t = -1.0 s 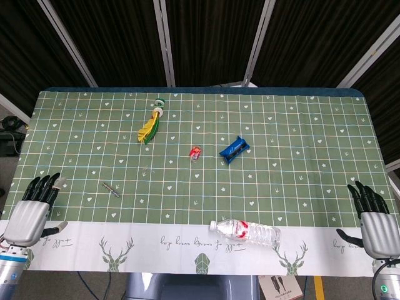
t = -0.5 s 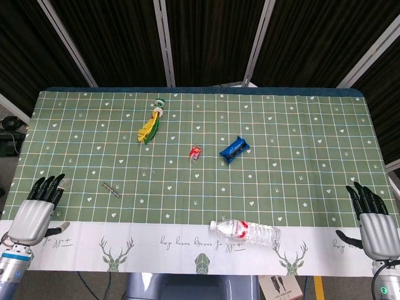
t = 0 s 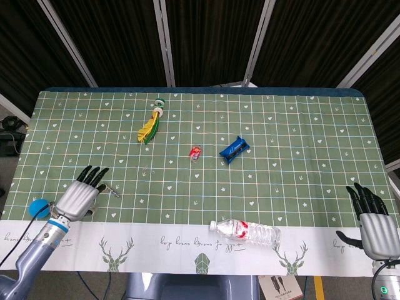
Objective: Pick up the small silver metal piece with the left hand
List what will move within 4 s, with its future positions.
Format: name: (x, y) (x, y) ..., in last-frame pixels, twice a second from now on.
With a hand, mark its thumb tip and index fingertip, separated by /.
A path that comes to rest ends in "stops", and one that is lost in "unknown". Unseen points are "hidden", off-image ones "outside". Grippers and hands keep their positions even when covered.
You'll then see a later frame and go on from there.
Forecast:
small silver metal piece: (111, 189) (111, 189) (111, 189) hidden hidden hidden hidden hidden (132, 173)
left hand: (96, 208)/(104, 188) (112, 201)/(121, 189) (115, 199)/(121, 189) (117, 197)/(122, 188) (117, 196)/(123, 189) (118, 196)/(123, 190) (118, 194)/(123, 187) (122, 185)/(127, 176) (129, 177)/(134, 167)

